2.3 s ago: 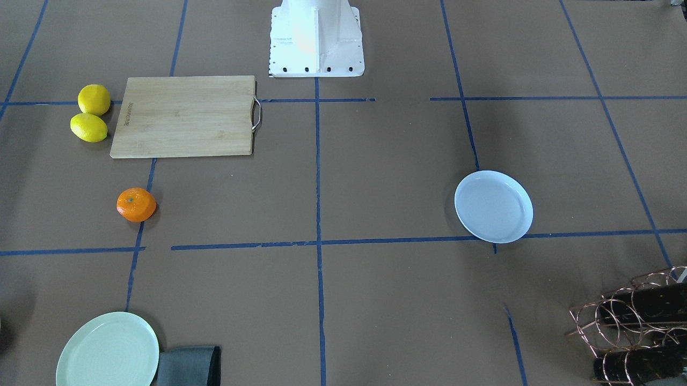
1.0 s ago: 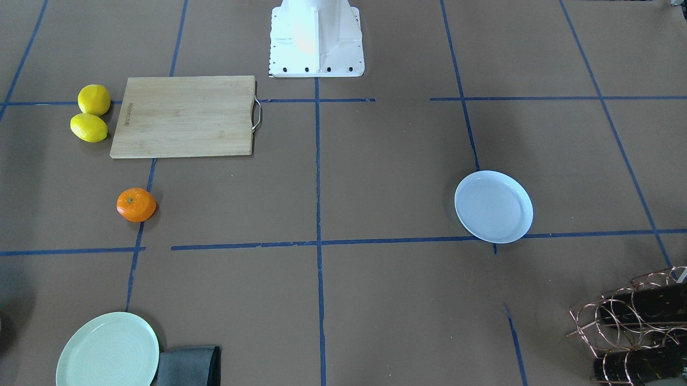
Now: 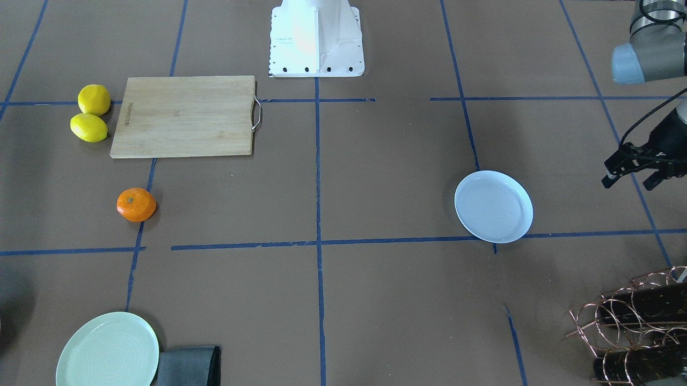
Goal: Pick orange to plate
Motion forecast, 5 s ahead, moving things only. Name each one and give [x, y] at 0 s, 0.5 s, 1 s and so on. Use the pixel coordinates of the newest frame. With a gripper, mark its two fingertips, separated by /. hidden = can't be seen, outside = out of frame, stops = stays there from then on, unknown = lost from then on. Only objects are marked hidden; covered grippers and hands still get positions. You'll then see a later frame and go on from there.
light blue plate: [494, 207] [494, 207] [494, 207] [494, 207] [494, 207] [494, 206] [492, 208] [482, 213] [468, 217] [388, 207] [355, 197]
robot's left gripper: [646, 188]/[607, 185] [580, 193]/[545, 194] [561, 201]/[527, 202] [549, 205]/[518, 206] [541, 207]/[518, 208] [533, 208]/[520, 208] [525, 207]/[524, 207] [536, 207]/[535, 207] [510, 213]/[509, 213] [427, 199]/[426, 200] [373, 187]/[372, 187]
robot's right gripper: outside outside outside outside outside outside outside outside outside outside [40, 180]/outside

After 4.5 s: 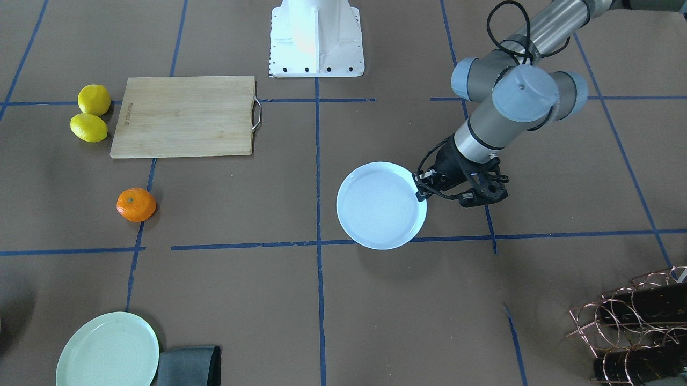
light blue plate: [381, 206] [353, 196] [325, 187] [317, 185] stops
orange: [136, 205] [136, 205] [136, 205] [136, 205] [136, 205] [136, 205] [136, 205] [136, 205] [149, 201] [169, 195] [190, 189]
robot's left gripper: [421, 198]/[420, 198] [370, 186]/[369, 187] [354, 178]/[353, 178] [363, 177]/[346, 178] [398, 185]/[365, 187] [435, 186]/[398, 186] [447, 186]/[410, 186] [449, 187]/[412, 186] [453, 186]/[416, 185] [477, 185]/[439, 181] [569, 188]/[525, 178]
robot's right gripper: outside [44, 181]/outside [73, 184]/[26, 187] [80, 183]/[34, 187] [114, 185]/[70, 188] [150, 197]/[108, 200] [154, 203]/[113, 206] [156, 204]/[115, 206] [158, 208]/[121, 209] [166, 201]/[133, 204] [201, 191]/[167, 196]

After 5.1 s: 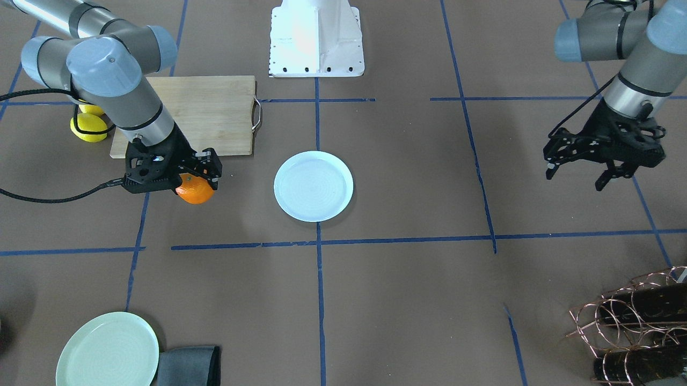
orange: [194, 188] [231, 187] [267, 186] [304, 185] [309, 185] stops
robot's left gripper: [594, 188]/[548, 177] [655, 182]/[607, 172] outside/[645, 168] outside/[662, 167] outside/[666, 166] outside/[669, 162] outside/[675, 141] outside outside stops
robot's right gripper: [213, 188]/[180, 193] [264, 175]/[232, 179] [310, 180]/[280, 184] [322, 186]/[293, 190] [328, 184]/[292, 188] [307, 179]/[266, 183] [191, 177]/[143, 186] [69, 184]/[15, 195] outside outside outside

